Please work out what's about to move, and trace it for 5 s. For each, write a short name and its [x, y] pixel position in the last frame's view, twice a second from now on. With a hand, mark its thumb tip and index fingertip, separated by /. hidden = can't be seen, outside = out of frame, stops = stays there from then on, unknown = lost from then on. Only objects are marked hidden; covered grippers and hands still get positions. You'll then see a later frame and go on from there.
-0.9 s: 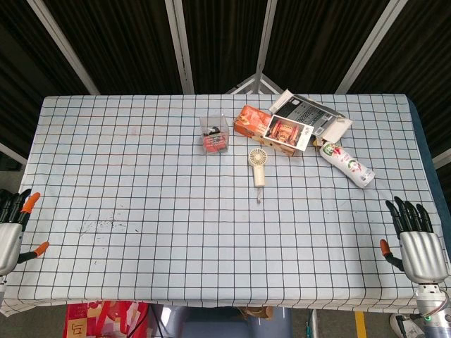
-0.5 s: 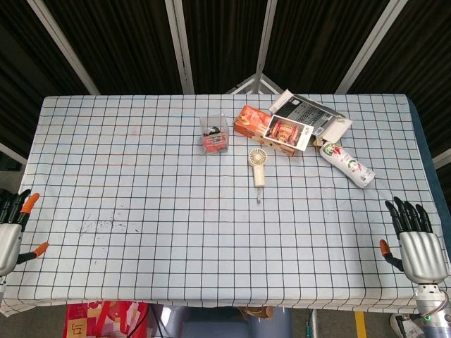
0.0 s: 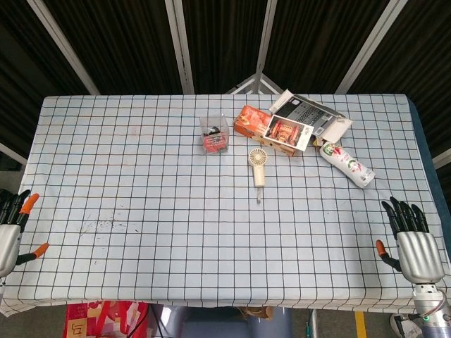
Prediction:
right robot hand: [378, 242]/[383, 202] [349, 211]/[345, 176] [290, 190]/[278, 164] [264, 190]/[256, 166] [264, 191]/[256, 167] [263, 190]/[256, 167] [266, 190]/[259, 167] [266, 192]/[259, 168] [266, 188]/[260, 164] [289, 196]/[283, 168] [323, 211]/[316, 179]

